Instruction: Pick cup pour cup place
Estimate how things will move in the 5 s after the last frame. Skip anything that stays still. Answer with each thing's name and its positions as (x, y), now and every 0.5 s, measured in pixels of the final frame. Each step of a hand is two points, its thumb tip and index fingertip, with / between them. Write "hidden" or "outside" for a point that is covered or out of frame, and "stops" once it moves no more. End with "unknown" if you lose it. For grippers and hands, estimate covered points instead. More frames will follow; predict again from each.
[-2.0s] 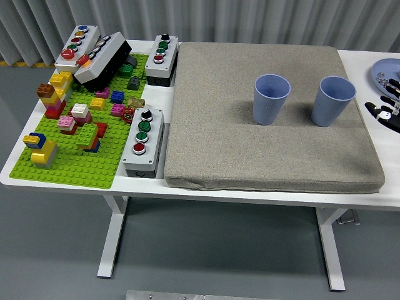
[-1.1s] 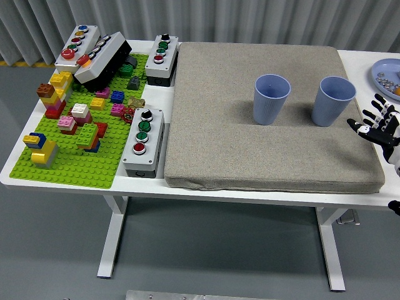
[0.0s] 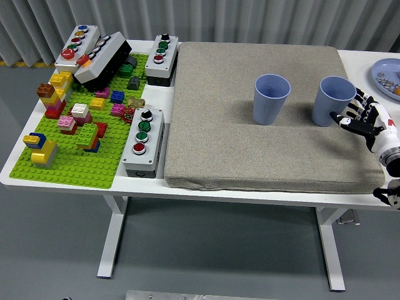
blue plastic cup: (332, 101) (332, 101) (332, 101) (332, 101) (332, 101) (332, 101) (329, 101) (328, 97) (329, 79) (319, 70) (314, 68)
right robot hand: (331, 114)/(353, 88) (326, 113)/(349, 89) (322, 108)/(346, 88) (320, 106)/(344, 86) (320, 102)/(342, 83) (318, 101)/(338, 84) (316, 99)/(335, 83) (315, 94)/(334, 79) (312, 83)/(332, 61) (301, 85)/(321, 54) (296, 85)/(311, 49)

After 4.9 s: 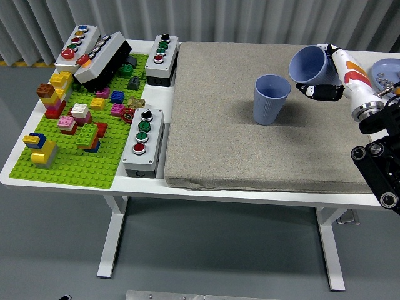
blue plastic cup: (314, 67) (312, 68) (311, 68) (307, 74) (306, 73) (303, 71) (301, 70) (301, 70) (302, 67) stops
right robot hand: (296, 85)/(312, 49) (294, 87)/(306, 49) (294, 88)/(304, 49) (291, 94)/(299, 55) (291, 93)/(297, 54) (288, 92)/(293, 52) (287, 91)/(289, 51) (287, 90)/(288, 50) (289, 87)/(289, 48) (288, 85)/(286, 45) (289, 85)/(286, 45)

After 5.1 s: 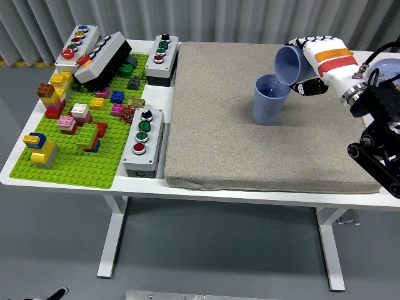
blue plastic cup: (301, 64) (302, 66) (303, 65) (307, 63) (313, 57) (330, 53) (347, 68) (345, 90) (337, 98) (335, 103) (333, 106)
right robot hand: (289, 85)/(286, 45) (291, 86)/(287, 46) (293, 86)/(288, 46) (295, 83)/(293, 44) (299, 77)/(304, 38) (312, 66)/(331, 34) (330, 69)/(355, 50) (331, 87)/(354, 71) (322, 96)/(345, 79) (321, 101)/(343, 84) (319, 104)/(341, 86)

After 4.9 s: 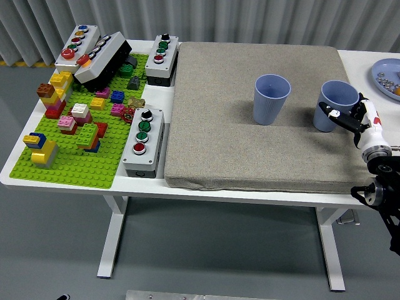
right robot hand: (319, 104)/(342, 86) (317, 106)/(339, 87) (319, 111)/(342, 90) (317, 115)/(344, 93) (322, 120)/(348, 95) (338, 126)/(356, 94) (383, 49)/(399, 28) (399, 59)/(399, 23) (398, 47)/(393, 8) (399, 47)/(399, 1) outside

